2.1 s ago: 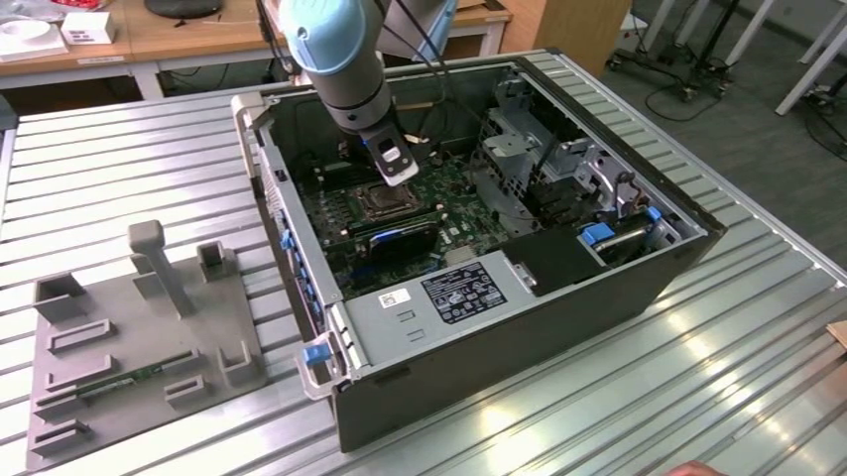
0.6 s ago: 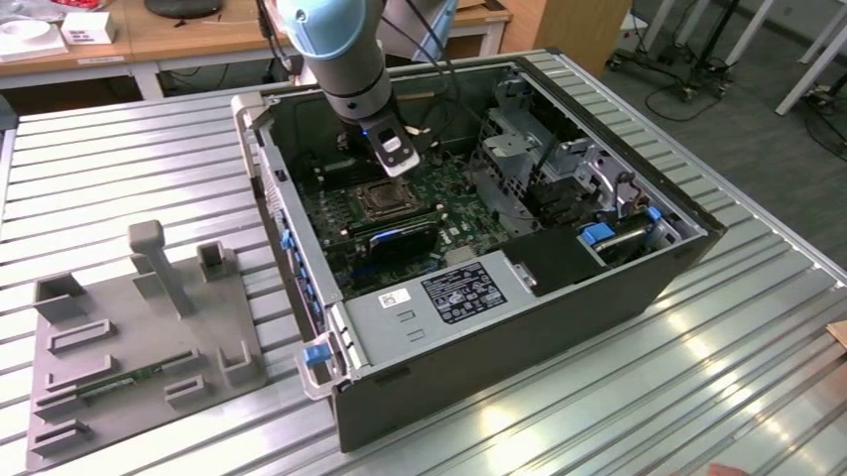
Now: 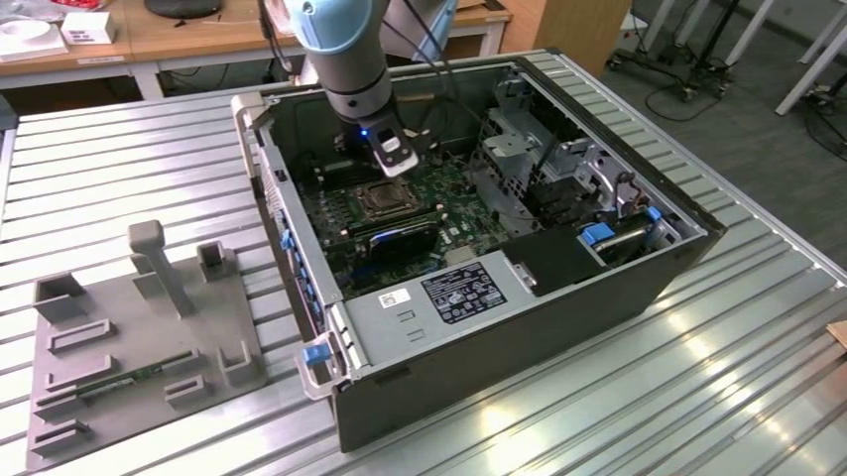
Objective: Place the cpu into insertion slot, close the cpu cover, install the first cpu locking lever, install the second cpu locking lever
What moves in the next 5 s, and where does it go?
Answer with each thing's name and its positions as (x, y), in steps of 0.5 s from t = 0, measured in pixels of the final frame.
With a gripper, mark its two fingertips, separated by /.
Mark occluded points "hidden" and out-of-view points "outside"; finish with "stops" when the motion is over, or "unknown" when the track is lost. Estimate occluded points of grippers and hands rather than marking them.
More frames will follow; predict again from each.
gripper: (391, 169)/(391, 169) (384, 176)/(383, 176) (378, 180)/(377, 180) (377, 180)/(377, 180) (377, 176)/(376, 176) (376, 181)/(376, 181) (376, 189)/(376, 189) stops

